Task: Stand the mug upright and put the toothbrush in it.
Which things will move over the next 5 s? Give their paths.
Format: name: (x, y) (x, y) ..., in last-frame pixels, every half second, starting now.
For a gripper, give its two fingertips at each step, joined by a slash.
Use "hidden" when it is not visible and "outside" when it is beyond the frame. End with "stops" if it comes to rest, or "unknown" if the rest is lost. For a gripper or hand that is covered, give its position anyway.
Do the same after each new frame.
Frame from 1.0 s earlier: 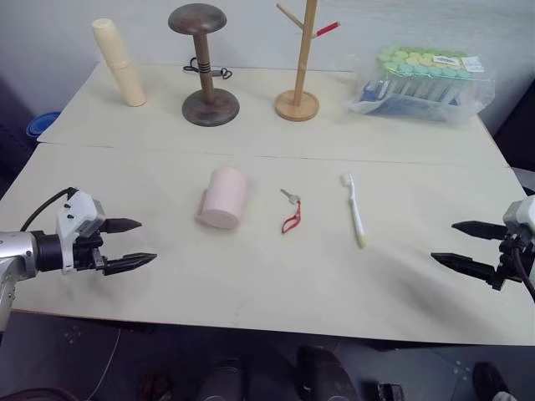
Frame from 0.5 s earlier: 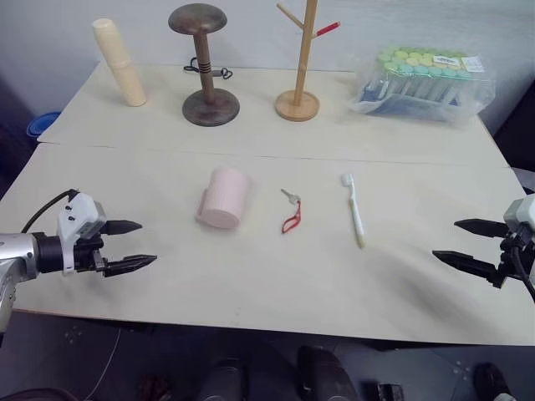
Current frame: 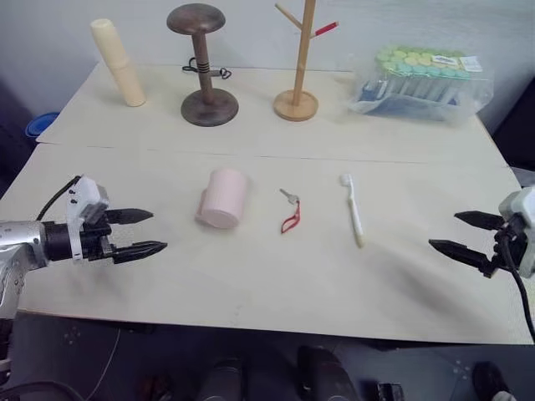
pink mug: (223, 198) (222, 198) (214, 200) (218, 199) (227, 197) (228, 197) (226, 196) (237, 195) (237, 195) (246, 195) (257, 185)
key with red loop: (292, 211) (289, 211) (284, 211) (336, 208) (399, 207) (447, 229) (450, 237) (462, 247) stops
white toothbrush: (354, 209) (352, 209) (346, 208) (350, 208) (357, 210) (358, 209) (355, 208) (367, 211) stops
left gripper: (154, 215)/(167, 244) (200, 217)/(194, 263) (206, 205)/(201, 250) (222, 196)/(219, 241) (241, 185)/(238, 229) (267, 175)/(264, 220) (257, 174)/(260, 216) (201, 181)/(199, 185) (220, 190)/(217, 195) (230, 194)/(226, 200) (239, 180)/(235, 202)
right gripper: (454, 215)/(429, 241) (322, 203)/(294, 218) (293, 201)/(275, 214) (338, 208)/(331, 212) (398, 205)/(393, 210) (445, 223)/(441, 228) (461, 217)/(439, 217) (359, 171)/(349, 219) (351, 167)/(341, 215) (354, 174)/(343, 220) (368, 173)/(352, 216)

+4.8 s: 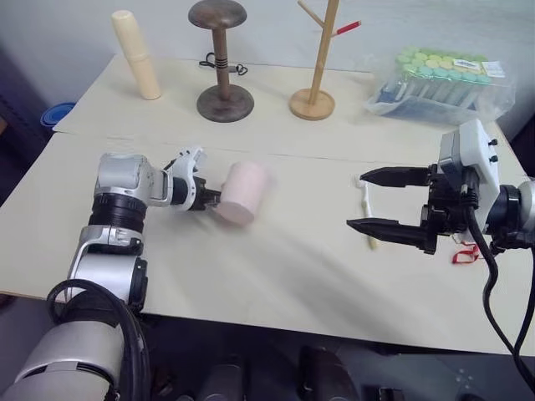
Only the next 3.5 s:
pink mug: (242, 193) (280, 174) (279, 190) (277, 202) (271, 203) (267, 203) (264, 203) (261, 204)
key with red loop: (463, 247) (467, 250) (467, 250) (465, 249) hidden hidden hidden (450, 236)
white toothbrush: (368, 211) (371, 213) (371, 213) (370, 212) (363, 210) (359, 208) (304, 165) (249, 122)
left gripper: (226, 195)/(222, 201) (260, 156)/(255, 204) (241, 173)/(252, 210) (223, 189)/(240, 223) (225, 194)/(224, 239) (236, 191)/(229, 238) (214, 176)/(215, 219) (191, 161)/(201, 200)
right gripper: (359, 177)/(346, 222) (382, 166)/(360, 206) (387, 171)/(363, 206) (391, 177)/(361, 202) (378, 187)/(351, 197) (353, 198)/(346, 200) (300, 154)/(292, 156) (247, 110)/(238, 112)

